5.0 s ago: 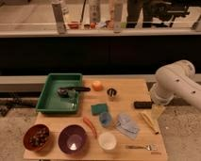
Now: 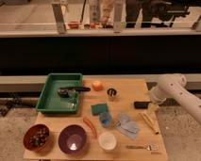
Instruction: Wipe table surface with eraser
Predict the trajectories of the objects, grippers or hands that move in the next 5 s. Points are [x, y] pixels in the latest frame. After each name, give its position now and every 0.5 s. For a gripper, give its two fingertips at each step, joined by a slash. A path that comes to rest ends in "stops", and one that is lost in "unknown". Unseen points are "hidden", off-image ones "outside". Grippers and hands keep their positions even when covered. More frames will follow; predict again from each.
yellow banana: [150, 122] [150, 122] [149, 122] [149, 122] [149, 121] [149, 121] [148, 121] [148, 120] stops
robot's right gripper: [149, 112]/[145, 94] [148, 112]/[145, 94] [147, 112]/[144, 94] [146, 112]/[143, 95] [146, 112]/[143, 95] [145, 112]/[142, 95] [144, 111]/[141, 95] [143, 111]/[140, 94] stops

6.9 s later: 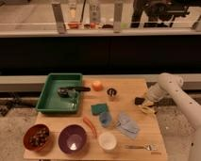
black eraser: [144, 102] [141, 100] [140, 100] [139, 100] [139, 100] [138, 100] [137, 100] [136, 100] [136, 100] [135, 99] [134, 99]
yellow banana: [147, 110] [152, 118] stops
robot's right gripper: [143, 106]/[142, 96] [140, 103]/[138, 93] [137, 105]/[134, 95] [137, 106]/[133, 95] [137, 106]/[134, 96] [137, 105]/[135, 96] [136, 102]/[134, 96] [134, 98]/[133, 97] [133, 97]/[132, 96] [132, 96]/[131, 95] [130, 96]/[130, 95]

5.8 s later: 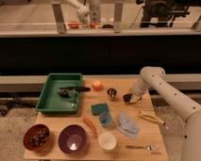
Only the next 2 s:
black eraser: [132, 98] [132, 98] [131, 100] [130, 102] [132, 103]
robot's right gripper: [130, 96]/[129, 95] [129, 96]/[129, 95] [129, 99]/[128, 98] [127, 101]/[127, 100] [130, 103]/[129, 102]

